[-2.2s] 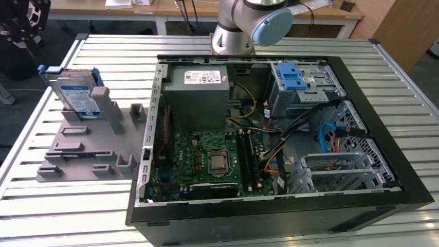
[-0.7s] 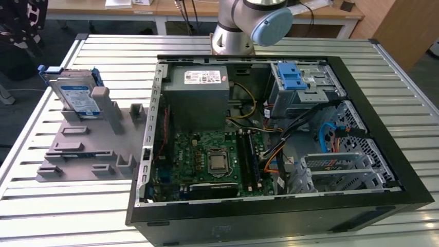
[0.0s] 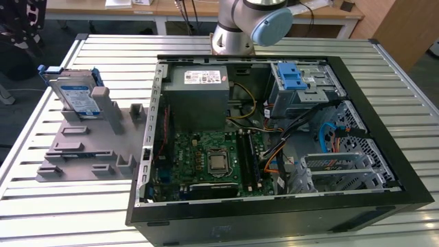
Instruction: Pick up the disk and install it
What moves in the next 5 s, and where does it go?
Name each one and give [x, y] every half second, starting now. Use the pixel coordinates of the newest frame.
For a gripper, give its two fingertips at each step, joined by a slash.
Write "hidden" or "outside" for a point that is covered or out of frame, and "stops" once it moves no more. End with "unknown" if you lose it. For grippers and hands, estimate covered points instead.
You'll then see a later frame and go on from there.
gripper: [39, 59]/[39, 59] [39, 59]/[39, 59] [39, 59]/[38, 59] [39, 59]/[38, 59] [39, 59]/[38, 59] [39, 59]/[38, 60] [39, 59]/[39, 60] [40, 59]/[39, 60] [43, 55]/[37, 63] [46, 52]/[35, 67] [49, 52]/[36, 69]

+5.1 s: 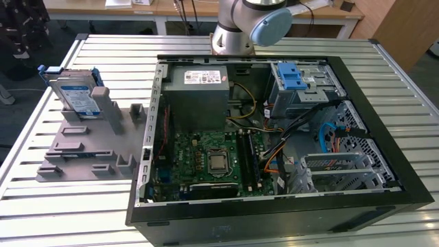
gripper: [50, 52]/[37, 69] [52, 54]/[40, 71] [54, 56]/[41, 72] [55, 57]/[43, 74] [57, 59]/[45, 76] [57, 61]/[46, 78] [58, 62]/[47, 79] [59, 63]/[47, 80] [60, 64]/[48, 81] [61, 66]/[50, 83] [61, 67]/[50, 84]

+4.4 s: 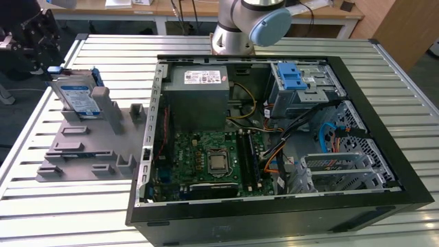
gripper: [60, 66]/[49, 82] [61, 67]/[50, 84] [62, 68]/[51, 85] [62, 70]/[52, 86] [62, 72]/[53, 86] [63, 73]/[54, 87] [64, 74]/[55, 88] [65, 75]/[56, 89] [66, 76]/[57, 90] stops

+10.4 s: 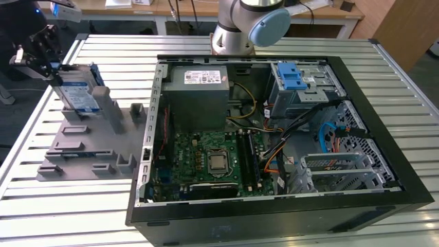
hard disk in blue caddy: [78, 90] [77, 89] [76, 88] [75, 87] [74, 85] [74, 84] [73, 82] [72, 81] [71, 79] stops
gripper: [63, 79]/[59, 87] [62, 78]/[58, 86] [62, 77]/[57, 85] [61, 76]/[56, 84] [60, 74]/[55, 82] [59, 73]/[54, 81] [58, 71]/[53, 79] [57, 69]/[52, 78] [56, 68]/[51, 76] [55, 66]/[50, 74] [54, 65]/[49, 73]

